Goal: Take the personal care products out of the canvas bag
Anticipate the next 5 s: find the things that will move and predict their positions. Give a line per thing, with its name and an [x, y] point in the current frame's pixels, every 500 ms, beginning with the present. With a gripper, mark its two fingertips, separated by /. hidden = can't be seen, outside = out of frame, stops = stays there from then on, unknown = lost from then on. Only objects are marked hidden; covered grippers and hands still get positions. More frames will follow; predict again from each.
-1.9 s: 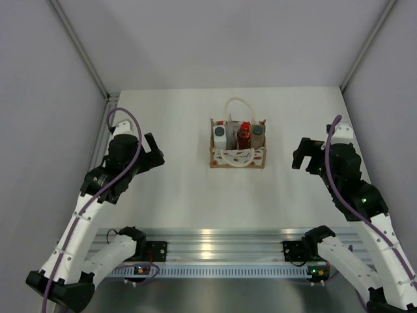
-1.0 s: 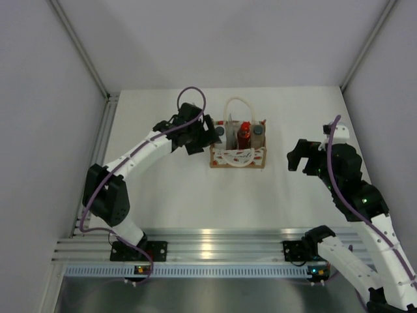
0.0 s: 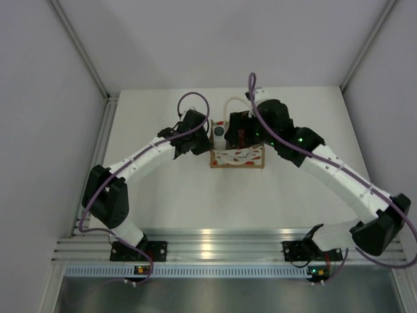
white bottle with dark cap: [220, 139] [220, 140] [220, 140] [220, 140] [220, 140] [222, 136] [232, 124] [291, 112] [296, 144] stops
right gripper: [228, 142]/[247, 145] [212, 138]/[229, 139] [210, 138]/[227, 139] [211, 139]/[226, 139] [213, 138]/[225, 138] [217, 133]/[227, 133] [229, 122]/[240, 122] [291, 111]/[301, 114] [293, 137]/[305, 140] [286, 130]/[305, 134] [258, 123]/[274, 125]

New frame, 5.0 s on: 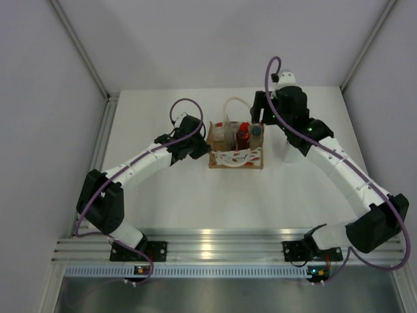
grey-beige squeeze tube: [229, 135] [229, 135] [229, 135] [229, 135] [229, 135] [229, 135] [227, 136] [226, 135] [231, 131] [243, 123] [284, 129]
right gripper: [255, 122]/[270, 124] [225, 125]/[240, 124] [222, 126]/[235, 123] [223, 128]/[234, 126] [224, 129]/[233, 127] [225, 130]/[232, 129] [225, 131]/[230, 130] [225, 130]/[230, 129] [232, 125]/[236, 124] [247, 120]/[252, 119] [292, 126]/[296, 127]

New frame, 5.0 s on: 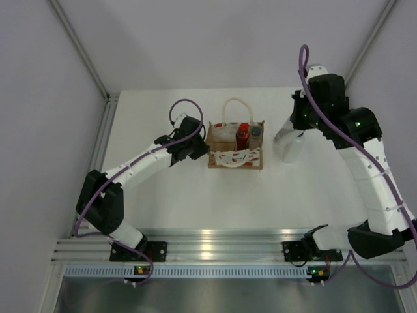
grey-beige squeeze tube: [287, 129] [289, 157] [283, 156] stops
right gripper: [295, 127]/[300, 127] [291, 146]/[296, 146] [279, 146]/[292, 146] [271, 140]/[287, 140] [253, 130]/[268, 130] [232, 135]/[249, 134] [231, 136]/[248, 135] [229, 137]/[245, 137] [229, 139]/[243, 138] [230, 140]/[243, 139] [232, 141]/[244, 140]

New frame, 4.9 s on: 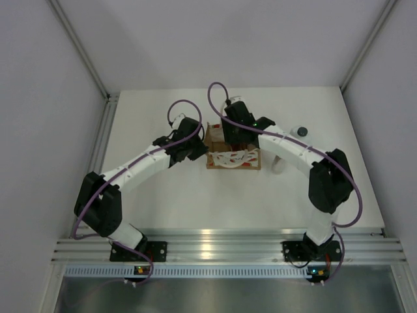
red bottle: [238, 140] [238, 139] [239, 137] [239, 138] [240, 135] [240, 128] [256, 129] [264, 147] [263, 177] [264, 185] [264, 185]
right gripper: [232, 142]/[244, 140] [233, 138]/[244, 137] [235, 133]/[245, 133] [235, 132]/[246, 132] [236, 129]/[246, 129] [237, 120]/[247, 120] [255, 118]/[265, 120] [263, 136]/[273, 139] [262, 168]/[273, 172] [261, 172]/[276, 176] [252, 148]/[268, 149]

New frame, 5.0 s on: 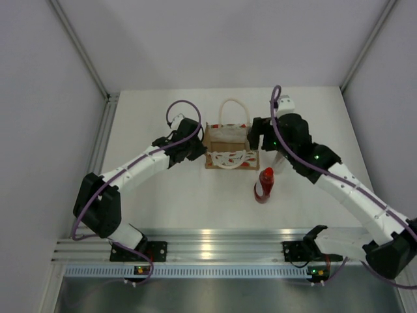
clear bottle with dark cap: [252, 140] [252, 140] [252, 140] [252, 140] [251, 140] [251, 140] [251, 137] [251, 132] [253, 129] [264, 119] [284, 114]
right gripper: [253, 149]/[268, 150] [247, 137]/[263, 136] [245, 136]/[261, 135] [244, 140]/[260, 139] [245, 140]/[258, 138] [246, 139]/[258, 138] [247, 136]/[259, 135] [248, 128]/[260, 126] [250, 125]/[262, 123] [263, 115]/[275, 114] [284, 108]/[296, 108]

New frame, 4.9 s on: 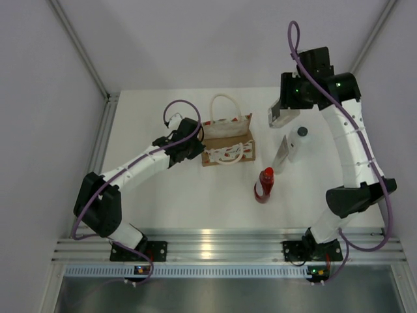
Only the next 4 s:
clear bottle with dark cap: [284, 113] [282, 123] [279, 131] [278, 136] stops
left gripper: [204, 146]/[201, 147] [204, 146]/[201, 147] [203, 146]/[200, 147] [202, 143]/[195, 145] [193, 116]/[175, 124] [163, 113]/[128, 125] [139, 131]/[96, 147] [138, 143]/[95, 158] [141, 145]/[99, 160]
right gripper: [285, 108]/[297, 108] [280, 115]/[292, 114] [275, 123]/[289, 123] [269, 127]/[291, 127] [278, 117]/[297, 118] [295, 137]/[313, 140] [307, 168]/[324, 173] [308, 178]/[325, 184] [308, 178]/[324, 185]

